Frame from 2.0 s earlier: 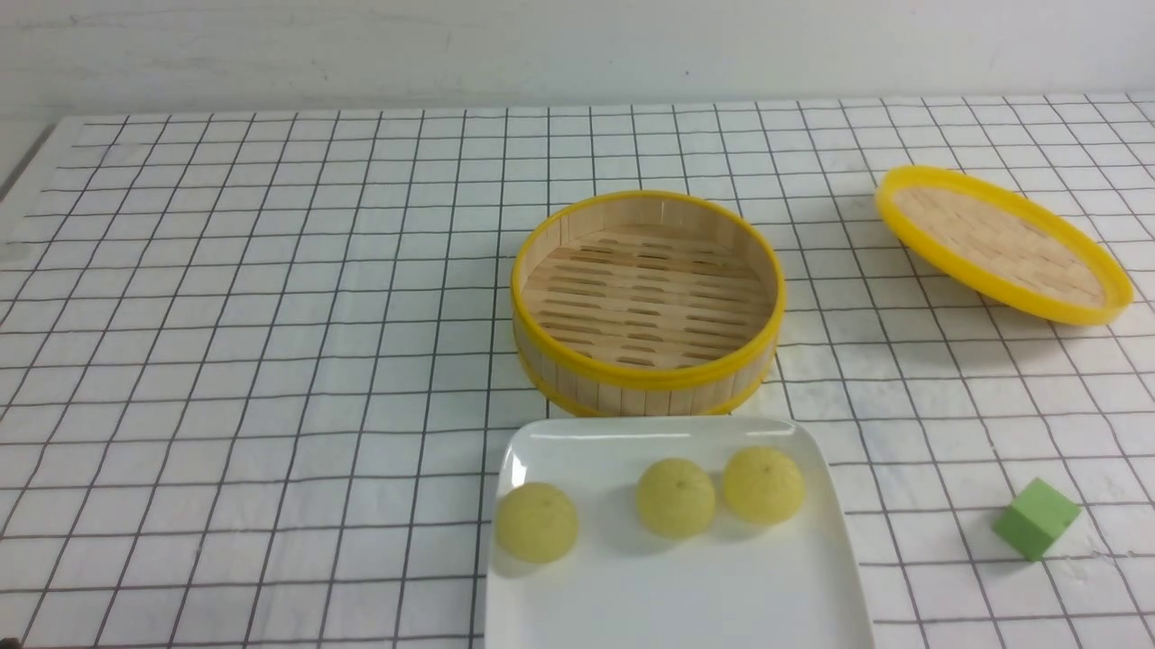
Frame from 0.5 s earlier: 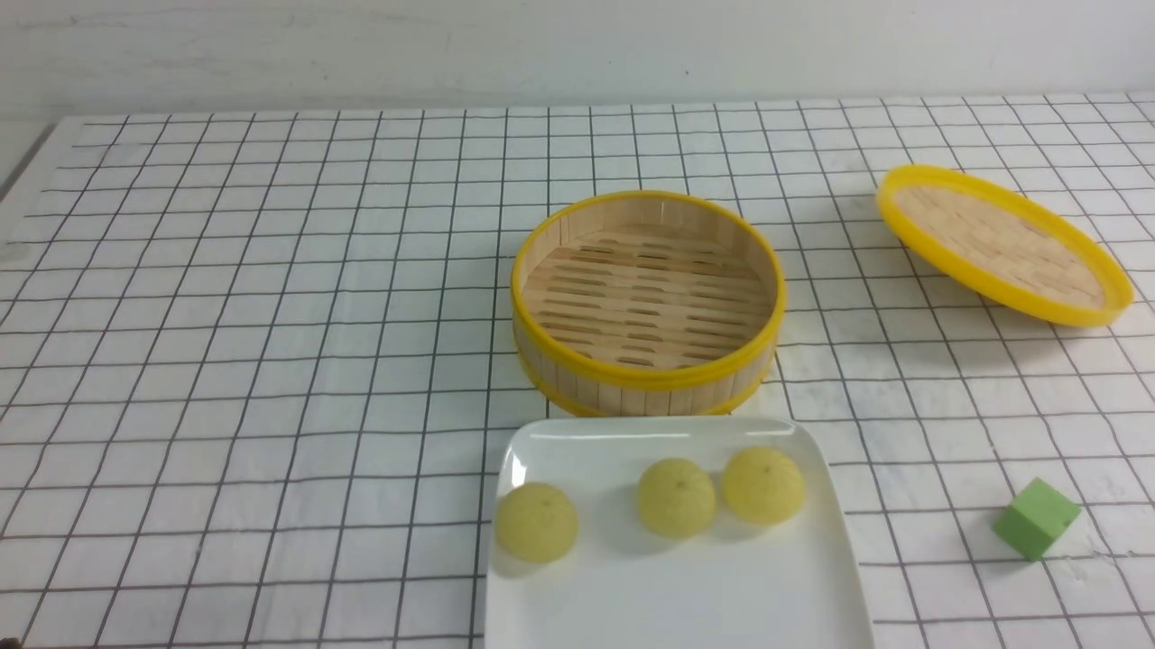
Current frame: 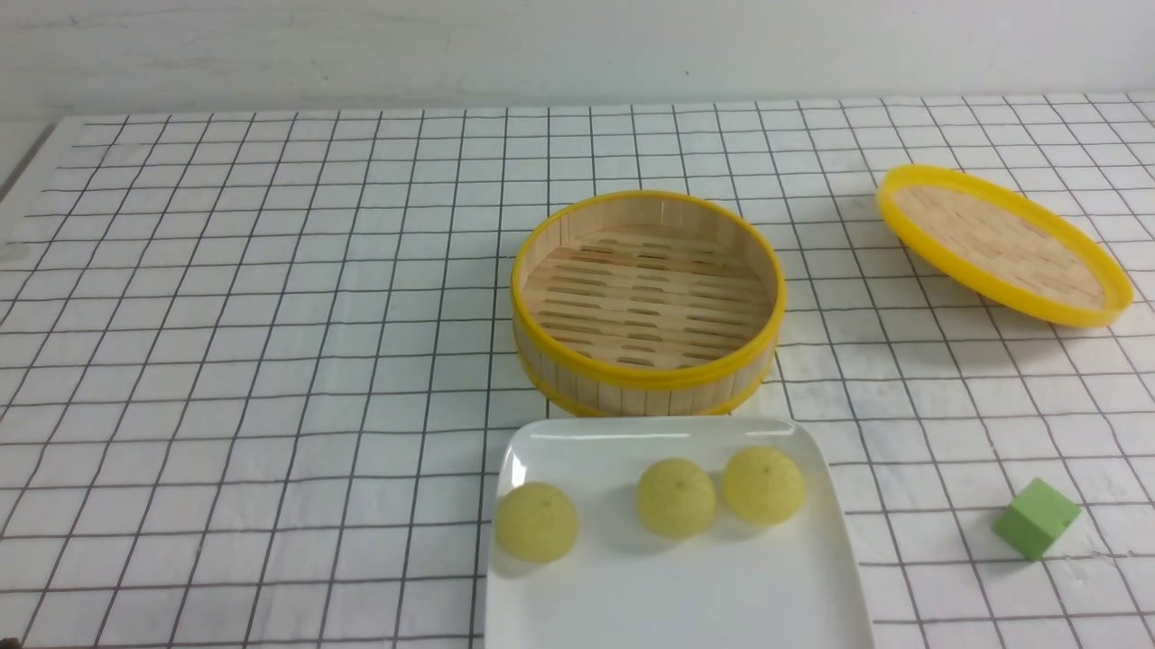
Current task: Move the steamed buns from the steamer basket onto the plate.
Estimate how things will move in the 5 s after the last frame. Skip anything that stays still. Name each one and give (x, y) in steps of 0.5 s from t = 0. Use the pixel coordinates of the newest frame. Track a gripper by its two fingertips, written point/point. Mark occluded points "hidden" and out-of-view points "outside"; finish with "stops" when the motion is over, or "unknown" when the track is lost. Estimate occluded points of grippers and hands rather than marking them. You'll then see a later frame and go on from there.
robot's left gripper: outside outside outside outside outside/(34, 627) outside/(51, 647) outside stops

